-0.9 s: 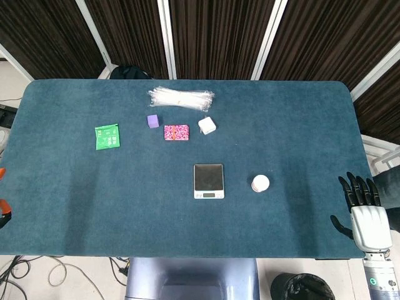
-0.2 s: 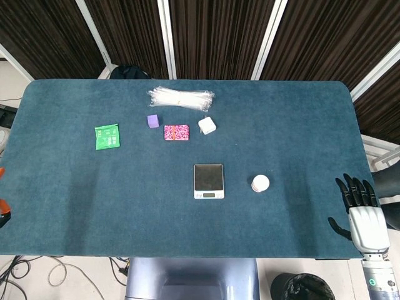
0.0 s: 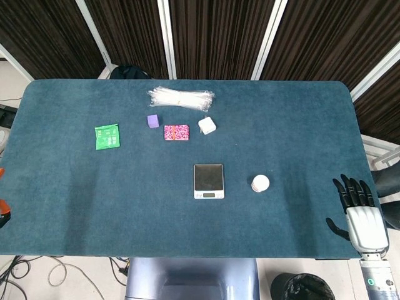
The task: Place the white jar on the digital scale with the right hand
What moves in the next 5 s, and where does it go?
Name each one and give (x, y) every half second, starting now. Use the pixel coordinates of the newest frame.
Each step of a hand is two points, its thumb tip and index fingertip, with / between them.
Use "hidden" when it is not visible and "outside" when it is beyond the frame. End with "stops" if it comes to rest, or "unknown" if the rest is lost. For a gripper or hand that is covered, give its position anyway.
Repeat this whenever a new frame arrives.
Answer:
white jar: (260, 183) (260, 183) (260, 183) (260, 183) (260, 183) (258, 183) (251, 179) (230, 172) (209, 176) (206, 176) (206, 176)
right robot hand: (327, 219)/(334, 179) (298, 212)/(289, 173) (269, 195)/(258, 159) (261, 194)/(248, 162) (262, 193)/(252, 168) (260, 192)/(253, 172) (254, 188)/(247, 168) (233, 180)/(226, 160) (212, 183)/(203, 163) (214, 188)/(202, 163) (234, 182)/(221, 151)

